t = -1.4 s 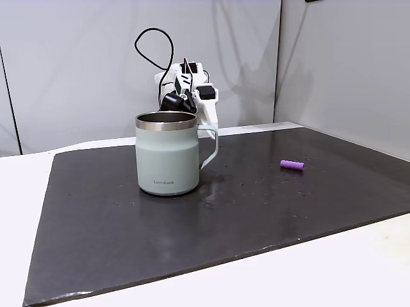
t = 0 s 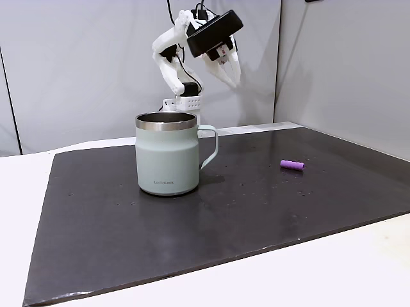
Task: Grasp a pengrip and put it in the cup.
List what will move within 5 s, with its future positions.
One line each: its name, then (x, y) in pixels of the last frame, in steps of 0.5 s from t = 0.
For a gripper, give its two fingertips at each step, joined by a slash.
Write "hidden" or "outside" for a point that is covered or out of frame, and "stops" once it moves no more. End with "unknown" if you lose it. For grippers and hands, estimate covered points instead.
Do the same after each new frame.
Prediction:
purple pen grip: (292, 165) (292, 165) (292, 165) (292, 165) (292, 165) (292, 165) (292, 165) (291, 165) (257, 128) (222, 90) hidden
white robot gripper: (234, 87)/(238, 84) (252, 107)/(259, 104) (270, 127)/(279, 125) (288, 146)/(298, 141) (290, 160)/(301, 154) (287, 165)/(296, 160) (287, 167)/(294, 161) (288, 169)/(292, 162) (252, 132)/(258, 125) (216, 96)/(225, 88) (193, 84)/(211, 77)

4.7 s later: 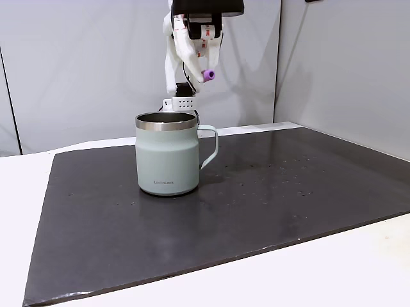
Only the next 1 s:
white robot gripper: (202, 81)/(211, 73) (187, 87)/(210, 80) (173, 92)/(209, 87)

